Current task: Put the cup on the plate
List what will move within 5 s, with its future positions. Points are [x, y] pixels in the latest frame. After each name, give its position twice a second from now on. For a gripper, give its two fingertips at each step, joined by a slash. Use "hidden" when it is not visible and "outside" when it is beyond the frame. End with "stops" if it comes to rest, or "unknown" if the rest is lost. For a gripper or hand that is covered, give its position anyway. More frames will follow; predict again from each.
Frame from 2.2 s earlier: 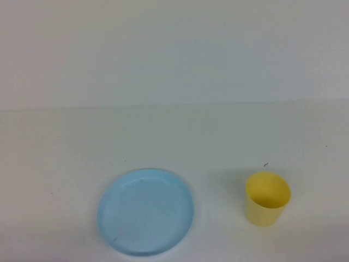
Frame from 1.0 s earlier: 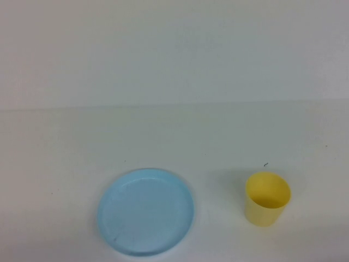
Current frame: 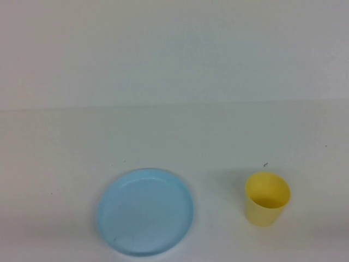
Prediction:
light blue plate: [146, 212] [146, 212] [146, 212] [146, 212] [146, 212] [146, 212] [146, 212] [156, 209] [181, 203] [198, 208] [201, 219]
robot's left gripper: outside outside outside [80, 129]/[110, 134] [96, 167]/[115, 168] [99, 184]/[116, 185] [101, 192]/[117, 194] [111, 193]/[113, 193] [145, 174]/[145, 174] [159, 175]/[159, 175] [152, 161]/[167, 163]

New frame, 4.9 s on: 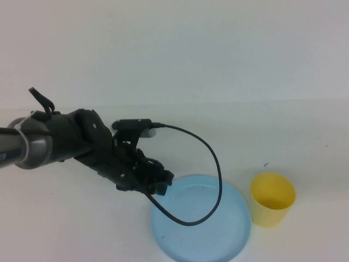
yellow cup: [272, 200] [272, 200] [272, 200] [263, 201] [241, 204] [219, 206] [206, 208] stops
robot's left gripper: [154, 174]/[167, 175] [120, 74]/[130, 77] outside outside outside outside outside outside outside outside outside
robot's right gripper: outside [303, 175]/[324, 163] [265, 175]/[283, 163] [278, 176]/[280, 175] [219, 146]/[221, 145] [205, 186]/[206, 185] [199, 183]/[209, 174] [211, 80]/[223, 70] outside outside outside

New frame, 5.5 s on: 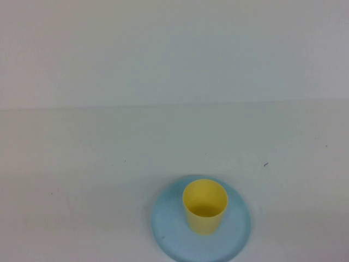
robot's left gripper: outside outside outside outside [3, 260]/[3, 260] stops

